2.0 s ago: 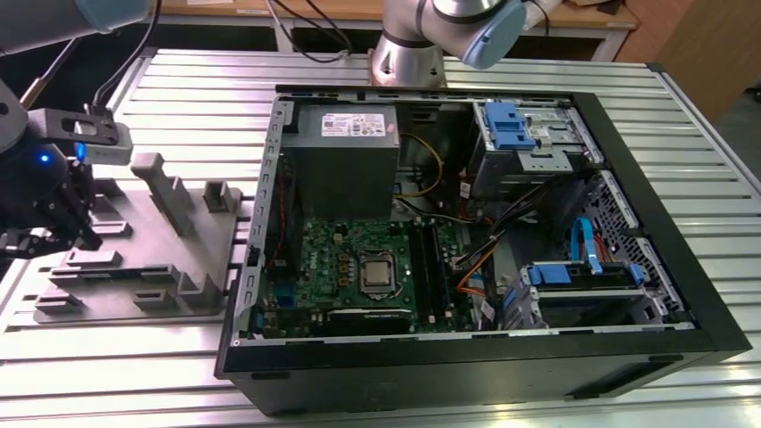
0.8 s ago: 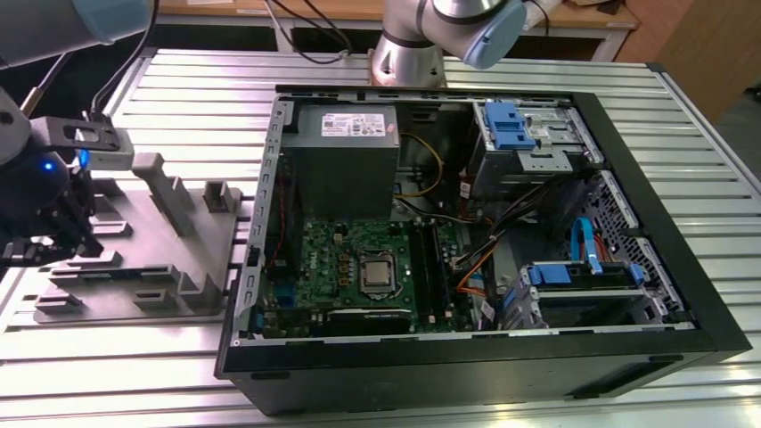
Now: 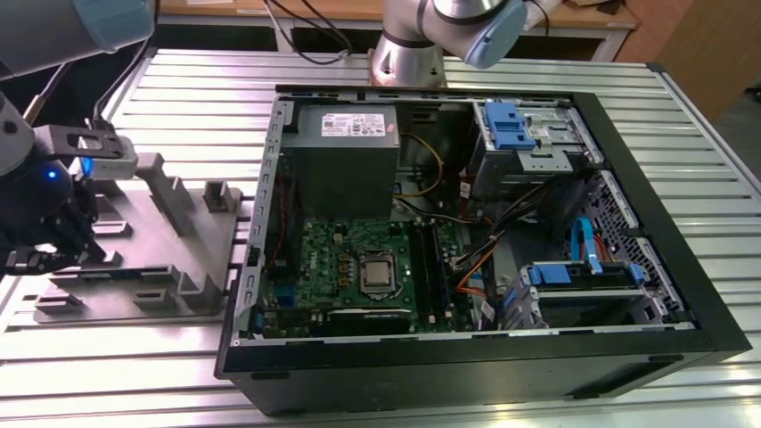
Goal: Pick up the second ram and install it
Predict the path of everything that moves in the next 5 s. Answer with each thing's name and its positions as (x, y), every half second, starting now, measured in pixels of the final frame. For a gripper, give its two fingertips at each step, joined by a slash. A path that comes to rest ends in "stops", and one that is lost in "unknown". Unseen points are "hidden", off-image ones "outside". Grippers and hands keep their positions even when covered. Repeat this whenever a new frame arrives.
gripper: (104, 270)/(104, 271) (106, 272)/(106, 272) (107, 274)/(107, 275) (107, 275)/(107, 275) (108, 273)/(106, 278) (111, 266)/(103, 285) (112, 267)/(104, 286) (112, 269)/(106, 288) stops

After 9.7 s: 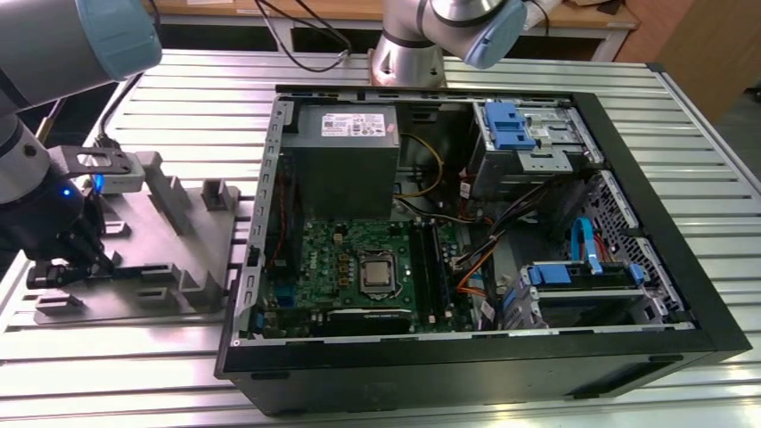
RAM stick: (114, 275) (113, 275) (112, 274) (108, 271) (105, 269) (102, 267) (98, 262) (95, 256) (92, 251) (86, 244) (80, 237)
gripper: (113, 281)/(113, 282) (114, 281)/(113, 282) (114, 281)/(113, 282) (114, 281)/(113, 282) (111, 278)/(110, 279) (107, 274)/(106, 275) (102, 270)/(102, 271) (98, 265)/(98, 266) (94, 259)/(94, 260) (89, 252)/(88, 254) (82, 245)/(81, 246)

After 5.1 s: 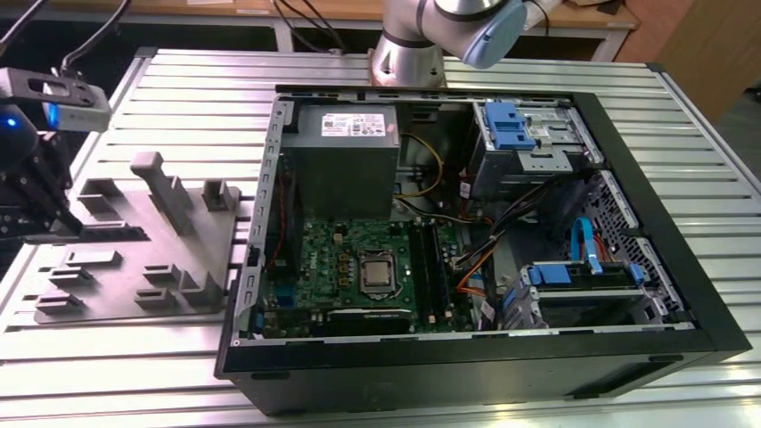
RAM stick: (78, 235) (71, 227) (63, 219) (56, 212) (49, 204) (42, 197) (34, 190) (26, 182) (17, 171) (8, 161) (1, 152)
gripper: (80, 244)/(80, 245) (72, 236)/(71, 237) (63, 228)/(62, 229) (55, 221)/(54, 222) (47, 214)/(47, 216) (39, 208)/(39, 209) (31, 201)/(30, 202) (23, 193)/(23, 195) (13, 184)/(12, 185) outside outside

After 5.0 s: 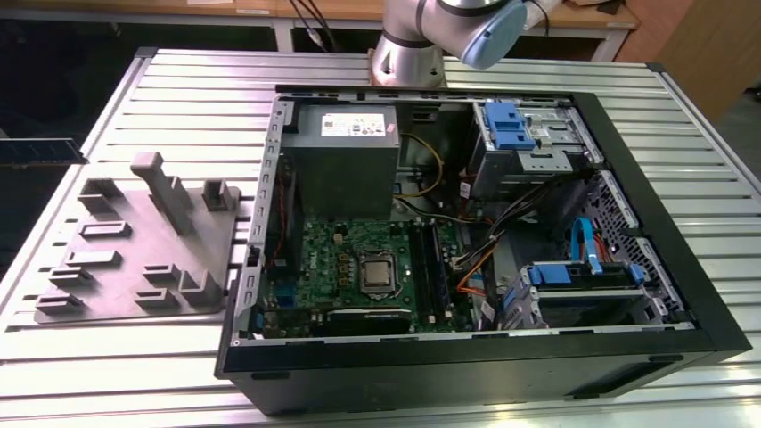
RAM stick: (1, 152) (0, 151) (1, 150) (4, 150) (15, 150) (31, 150) (50, 151) (69, 151) (88, 151) (107, 151) (128, 150)
gripper: outside outside outside outside (8, 162)/(7, 163) (25, 161)/(24, 163) (45, 161)/(44, 162) (65, 161)/(64, 162) (86, 160)/(86, 161) (106, 160)/(105, 161) (126, 160)/(126, 161)

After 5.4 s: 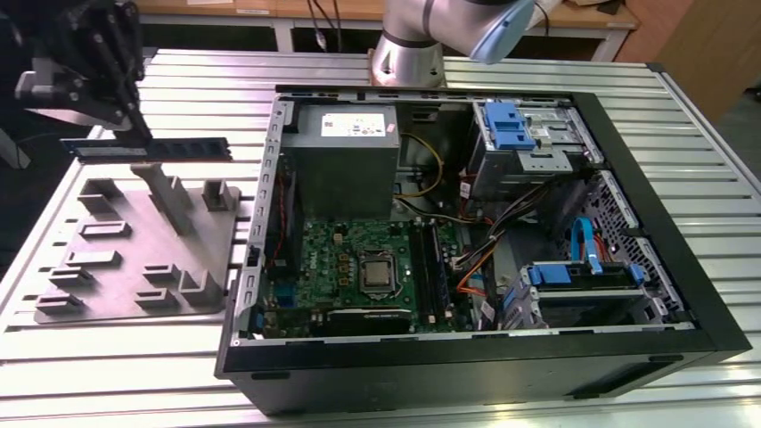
RAM stick: (146, 150) (172, 151) (195, 151) (218, 151) (242, 151) (268, 151) (294, 151) (318, 151) (343, 151) (367, 151) (391, 151)
gripper: (145, 159)/(145, 161) (169, 159)/(168, 160) (192, 159)/(191, 160) (213, 159)/(213, 160) (237, 158)/(237, 159) (264, 158)/(263, 159) (289, 157)/(289, 158) (315, 157)/(314, 158) (340, 156)/(340, 158) (365, 156)/(365, 157) (386, 156)/(386, 157)

